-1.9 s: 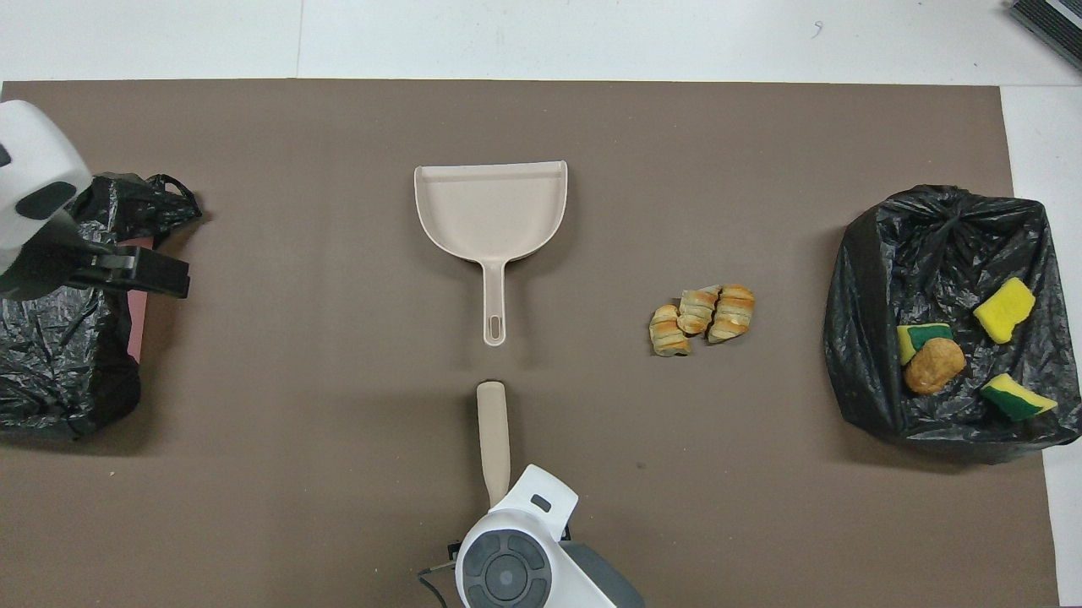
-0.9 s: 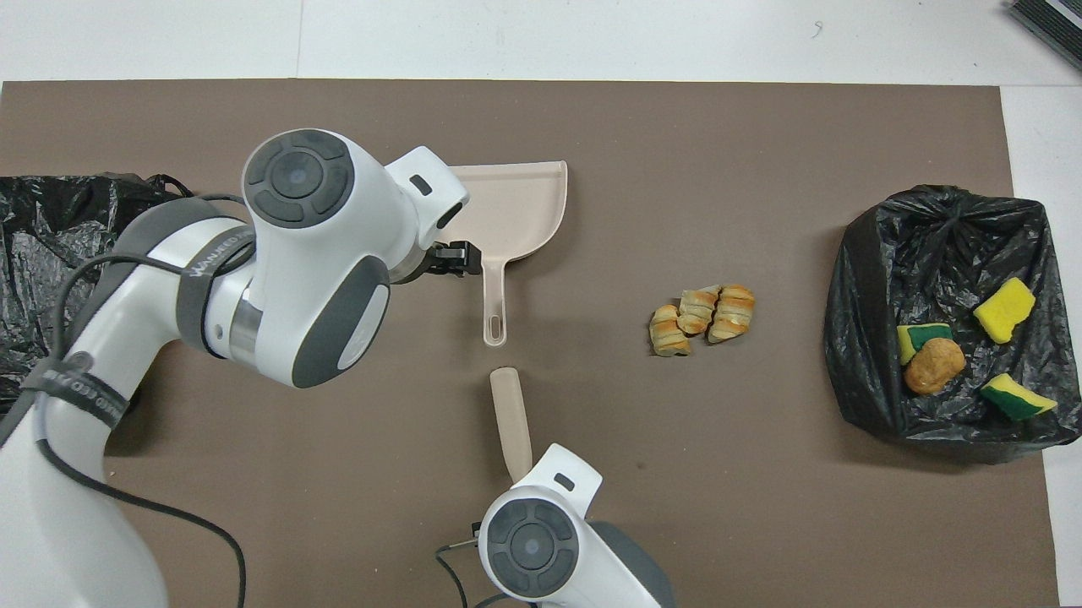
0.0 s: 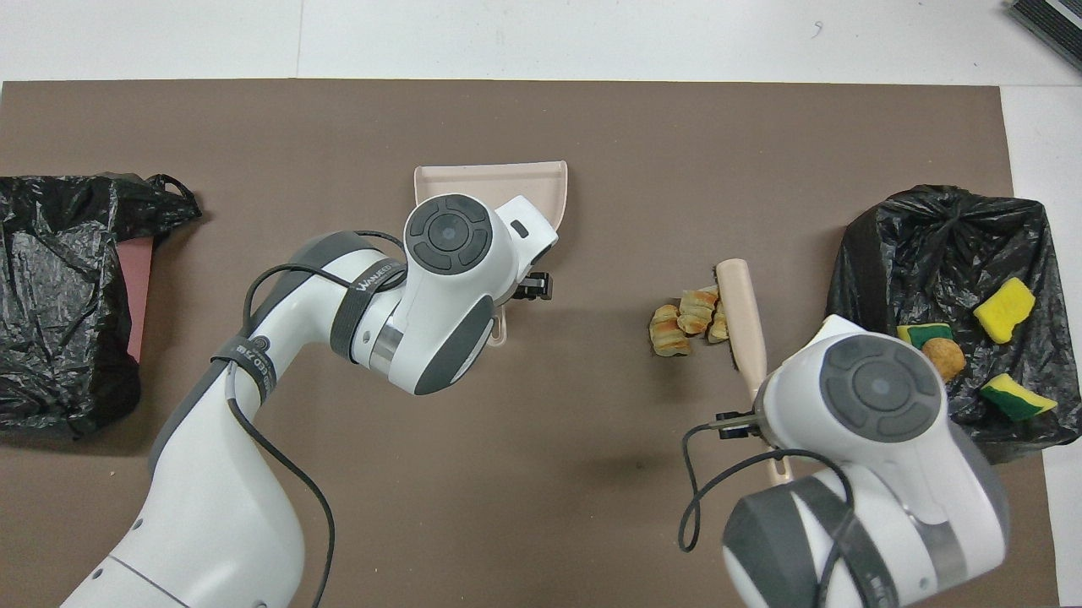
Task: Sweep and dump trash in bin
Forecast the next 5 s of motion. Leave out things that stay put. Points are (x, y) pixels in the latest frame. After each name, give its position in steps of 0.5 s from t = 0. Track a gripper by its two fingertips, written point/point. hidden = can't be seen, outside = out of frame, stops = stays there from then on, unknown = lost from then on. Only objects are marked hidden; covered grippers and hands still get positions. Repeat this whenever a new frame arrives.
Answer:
beige dustpan: (490, 241) (490, 243) (490, 250) (489, 271) (499, 342) (508, 372) (505, 364) (488, 341) (437, 297) (359, 267) (204, 280)
beige hand brush: (756, 372) (821, 361) (805, 371) (775, 381) (726, 389) (645, 404) (616, 401) (619, 400) (600, 454) (545, 490) (538, 494)
small croissant piece: (670, 331) (670, 331) (670, 331) (667, 332) (632, 351) (583, 385) (544, 399) (510, 392) (458, 354) (377, 332) (224, 345)
small croissant piece: (697, 309) (697, 309) (697, 309) (694, 311) (653, 325) (584, 350) (529, 357) (486, 345) (436, 304) (357, 275) (207, 286)
orange-striped croissant piece: (732, 312) (732, 312) (732, 312) (726, 314) (684, 324) (607, 343) (554, 346) (519, 331) (471, 290) (396, 260) (247, 271)
robot's left gripper: (530, 290)/(469, 286) (507, 298)/(484, 296) (472, 313)/(450, 307) (429, 332)/(413, 315) (415, 378)/(409, 357) (433, 406)/(429, 384) (444, 400)/(440, 378) (412, 367)/(409, 345) (353, 324)/(352, 302) (255, 290)/(254, 265) (99, 282)/(98, 256)
robot's right gripper: (778, 421)/(758, 423) (847, 401)/(827, 403) (824, 408)/(805, 410) (792, 416)/(774, 418) (744, 426)/(727, 428) (661, 446)/(644, 449) (600, 436)/(584, 438) (647, 447)/(629, 448) (610, 517)/(590, 518) (551, 537)/(533, 537) (547, 544)/(524, 545)

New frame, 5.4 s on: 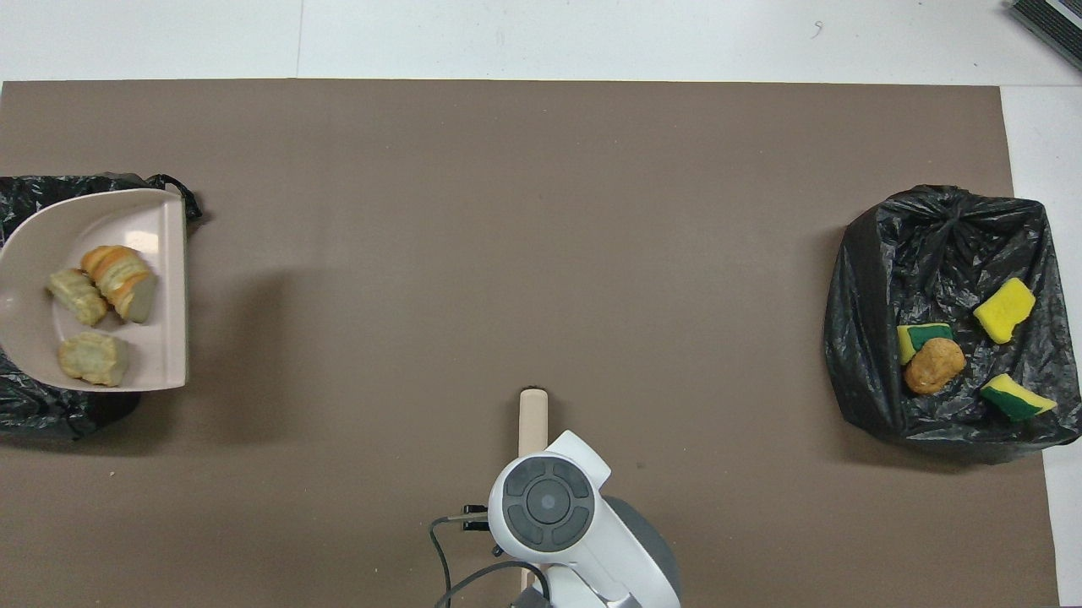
beige dustpan: (71, 291) (9, 312) (2, 296) (0, 270) hidden (57, 263) (179, 243) (295, 244) (403, 247) (466, 246) (507, 251)
small croissant piece: (93, 356) hidden hidden (29, 360) (20, 361) (20, 361) (20, 361) hidden hidden (20, 361) (20, 361)
orange-striped croissant piece: (118, 280) (23, 301) (19, 308) (39, 315) (29, 312) hidden (29, 312) hidden hidden (29, 312) (29, 312)
robot's left gripper: outside outside outside outside outside outside (79, 319)/(56, 298) (250, 328)/(223, 317) (388, 323)/(361, 318) (468, 307)/(444, 306) (512, 303)/(491, 303)
robot's right gripper: (558, 518)/(493, 520) (602, 436)/(531, 437) (700, 359)/(622, 359) (860, 303)/(777, 304) (1007, 287)/(915, 289) outside/(991, 299) stops

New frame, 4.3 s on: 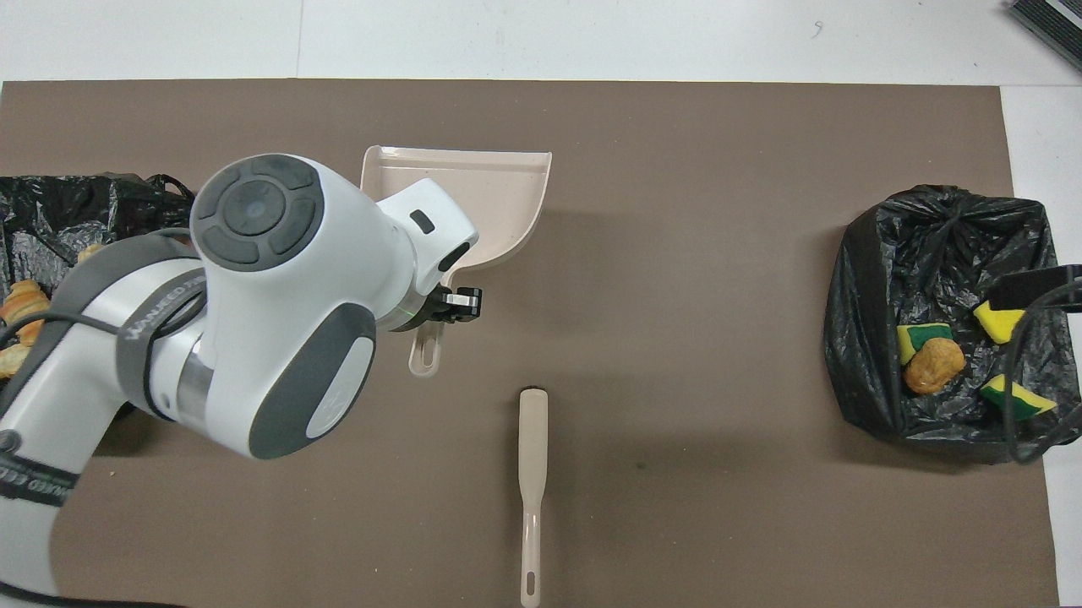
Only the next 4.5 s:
beige dustpan: (453, 245) (494, 250) (520, 260) (526, 267) stops
robot's left gripper: (448, 311)/(422, 310) (504, 299)/(482, 299) (528, 314)/(507, 314) (545, 306)/(491, 310) (460, 269)/(390, 284) (287, 245)/(209, 257) (193, 258)/(104, 261) (155, 273)/(60, 270) (132, 289)/(37, 285) (129, 291)/(34, 288)

